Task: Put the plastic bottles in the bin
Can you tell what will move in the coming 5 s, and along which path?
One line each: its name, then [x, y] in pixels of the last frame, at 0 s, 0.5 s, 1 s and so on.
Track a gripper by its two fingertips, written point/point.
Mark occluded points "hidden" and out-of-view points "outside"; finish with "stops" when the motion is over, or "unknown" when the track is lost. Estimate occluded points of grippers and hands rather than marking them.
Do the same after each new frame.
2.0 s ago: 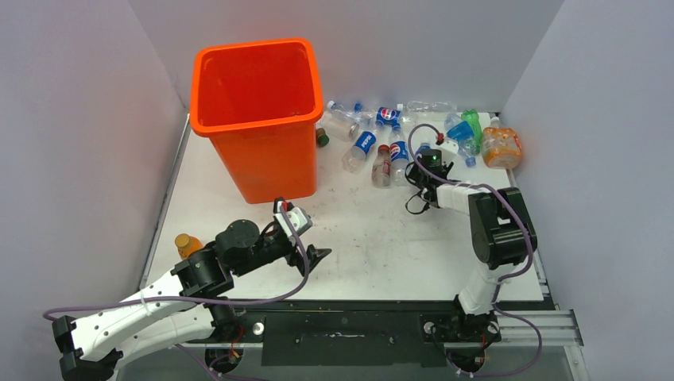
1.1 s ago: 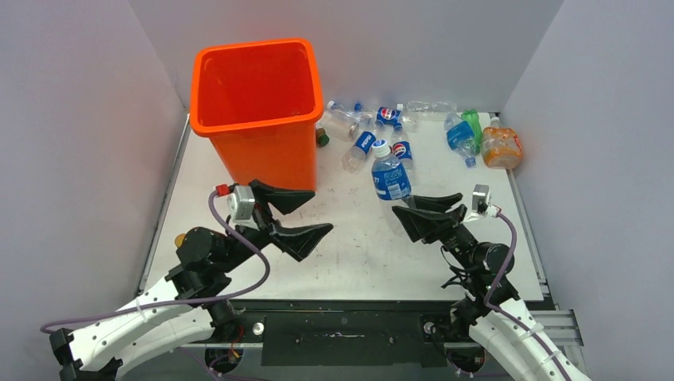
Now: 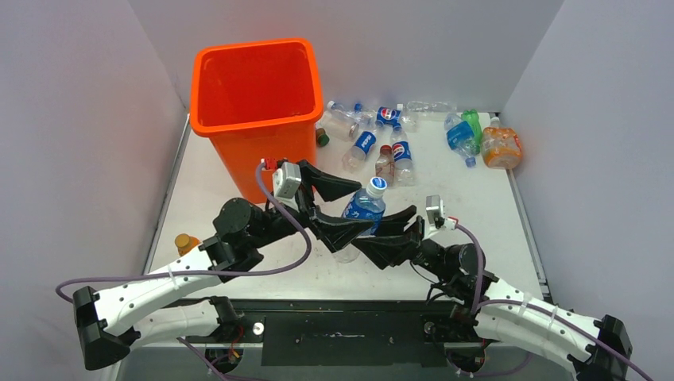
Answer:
blue-label water bottle with white cap: [359, 218] [355, 217] [351, 212] [348, 206] [351, 206] [350, 207] [349, 209] [348, 209] [347, 208] [290, 144] [255, 76]
robot's left gripper: [361, 185]/[373, 220] [365, 202]/[370, 217] [359, 196]/[363, 208] [339, 178]/[354, 209] [322, 140]/[350, 173] [350, 171]/[365, 188] [341, 162]/[360, 184] [353, 172]/[361, 182] [356, 175]/[363, 184] [295, 106]/[309, 114] [218, 10]/[234, 11]
robot's right gripper: [353, 237]/[357, 222] [344, 235]/[350, 218] [337, 243]/[349, 213] [332, 236]/[340, 221] [341, 233]/[351, 219] [338, 236]/[349, 221] [338, 238]/[348, 223] [337, 239]/[347, 223] [337, 238]/[348, 222] [367, 232]/[390, 205] [402, 213]/[430, 200]

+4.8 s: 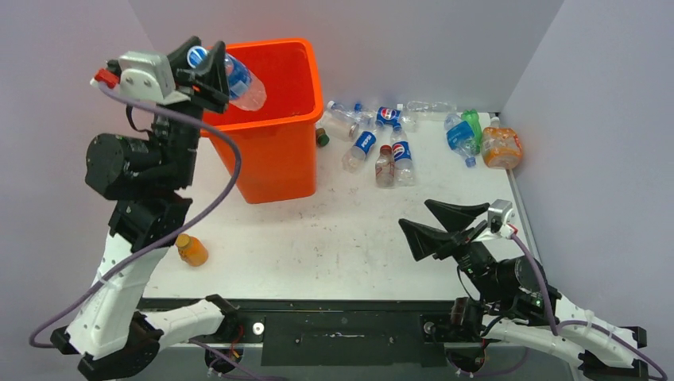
blue-label water bottle with white cap: [232, 79] [282, 72] [284, 103] hidden hidden hidden hidden hidden hidden hidden hidden
tall Pepsi bottle with blue cap: [402, 157] [402, 157] [402, 157] [402, 157] [402, 157] [402, 157] [404, 160] [410, 167] [416, 159] [388, 203] [369, 217]
robot's left gripper: [208, 37]/[225, 40] [265, 26]/[278, 28] [264, 28]/[308, 36] [200, 103]/[248, 126] [291, 189]/[316, 218] [291, 191]/[315, 222] [294, 192]/[317, 222] [295, 193]/[318, 222] [298, 184]/[320, 206] [339, 179]/[355, 200] [368, 181]/[382, 209]
robot's right gripper: [399, 218]/[424, 200] [407, 209]/[436, 203] [409, 209]/[438, 205] [393, 188]/[426, 193] [418, 145]/[442, 160] [402, 149]/[424, 160] [395, 156]/[417, 166] [401, 171]/[415, 178] [402, 177]/[415, 173] [383, 226]/[389, 212] [365, 242]/[370, 226]

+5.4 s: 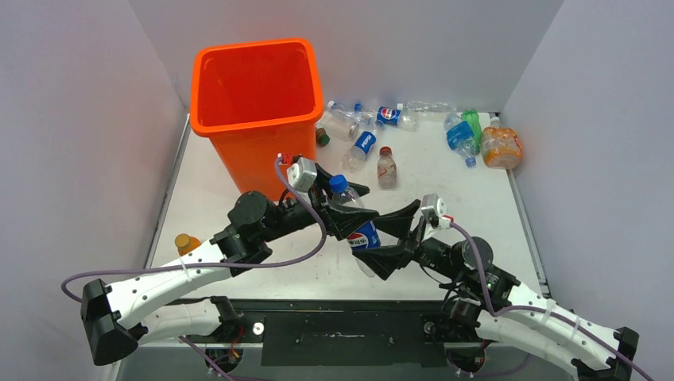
tall Pepsi bottle with blue cap: [357, 226] [351, 226] [359, 224] [362, 223] [362, 222] [361, 222] [350, 206] [265, 128] [236, 40] [289, 69] [281, 94]
robot's left gripper: [370, 191]/[378, 210] [367, 196]/[375, 217] [348, 180]/[363, 216] [341, 158]/[360, 185] [358, 170]/[370, 184] [366, 175]/[372, 184] [347, 161]/[355, 169] [221, 84]/[237, 89] outside [273, 22]/[285, 22] [250, 32]/[290, 31]
robot's right gripper: [353, 249]/[364, 220] [340, 251]/[349, 228] [347, 247]/[355, 231] [349, 243]/[357, 228] [349, 243]/[357, 228] [349, 242]/[357, 228] [354, 242]/[370, 213] [385, 226]/[406, 202] [381, 214]/[407, 201] [387, 209]/[416, 200] [387, 210]/[416, 202]

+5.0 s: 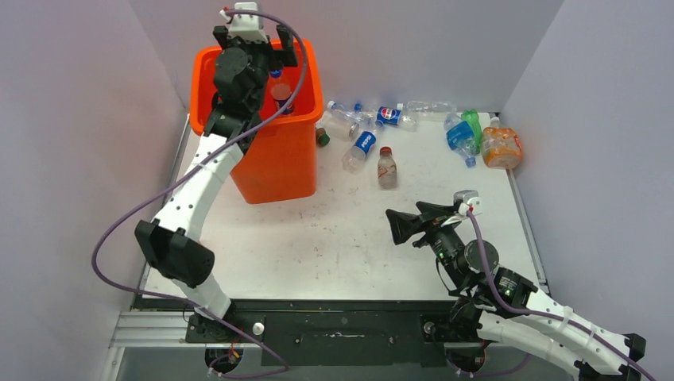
tall Pepsi bottle with blue cap: [281, 95] [270, 101] [258, 107] [253, 111] stops
small clear bottle with red cap: [386, 168] [386, 168] [386, 168] [384, 168] [378, 167] [388, 168] [399, 169] [405, 169] [392, 199] [382, 209] [372, 214]
robot's left gripper: [250, 32]/[290, 31] [238, 79]/[281, 99] [297, 199]/[318, 230] [305, 205]/[322, 237] [308, 207]/[324, 237] [309, 207]/[325, 238] [310, 207]/[326, 236] [325, 187]/[337, 207] [362, 180]/[372, 208] [374, 177]/[388, 200] [378, 189]/[384, 201]
robot's right gripper: [387, 210]/[416, 202] [381, 193]/[413, 194] [405, 171]/[429, 183] [385, 160]/[410, 168] [373, 169]/[398, 173] [375, 174]/[391, 176] [389, 175]/[406, 179] [394, 188]/[409, 181] [383, 219]/[390, 204] [372, 235]/[375, 217] [362, 236]/[371, 213]

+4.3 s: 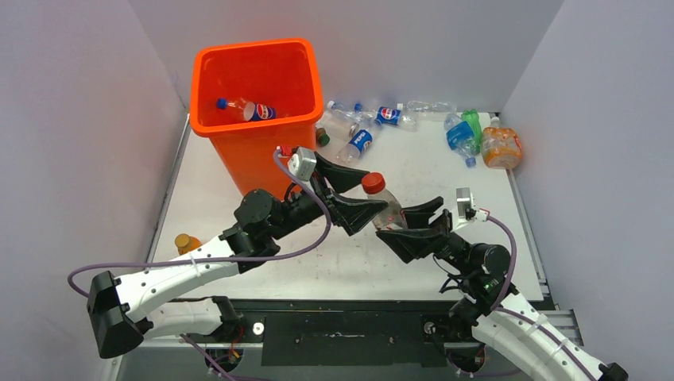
small clear bottle with red cap: [385, 207] [375, 213] [366, 217] [369, 214] [371, 212] [370, 211] [316, 149] [274, 79] [293, 72] hidden [292, 116]
robot's left gripper: [371, 174]/[387, 202] [379, 187]/[385, 200] [379, 196]/[385, 210] [358, 181]/[373, 216] [369, 179]/[381, 202] [376, 185]/[383, 197] [340, 127]/[353, 141] [217, 4]/[238, 5] [286, 46]/[303, 48] [258, 48]/[298, 51] [245, 145]/[282, 167]
robot's right gripper: [378, 229]/[382, 212] [364, 237]/[369, 218] [355, 239]/[362, 218] [357, 235]/[363, 222] [358, 232]/[364, 219] [358, 232]/[364, 218] [369, 228]/[386, 202] [374, 223]/[395, 205] [372, 220]/[395, 211] [382, 211]/[409, 210] [414, 155]/[442, 169]

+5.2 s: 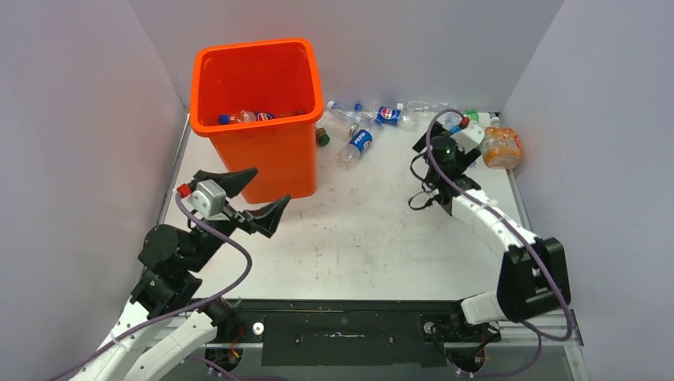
wide orange-label bottle: [501, 145] [500, 145] [499, 145] [500, 143] [503, 143] [503, 144] [504, 145] [504, 145] [500, 146] [487, 147] [472, 148]
green bottle: [472, 128] [472, 128] [472, 128] [471, 128] [470, 128] [469, 128] [470, 129] [469, 129] [466, 128] [456, 126] [447, 125]
crushed blue-label bottle: [461, 139] [461, 139] [461, 139] [461, 139] [455, 138] [450, 137] [450, 138] [451, 138] [447, 137] [437, 137] [428, 137]
robot's left gripper: [259, 168]/[291, 193] [275, 192]/[300, 215] stops
robot's right gripper: [428, 139]/[454, 156] [503, 147]/[519, 171] [497, 145]/[512, 167] [489, 145]/[502, 169] [476, 155]/[482, 166] [453, 142]/[470, 163] [478, 118]/[501, 136] [483, 134]/[506, 148] [476, 130]/[498, 147] [454, 132]/[474, 151] [450, 132]/[470, 151]

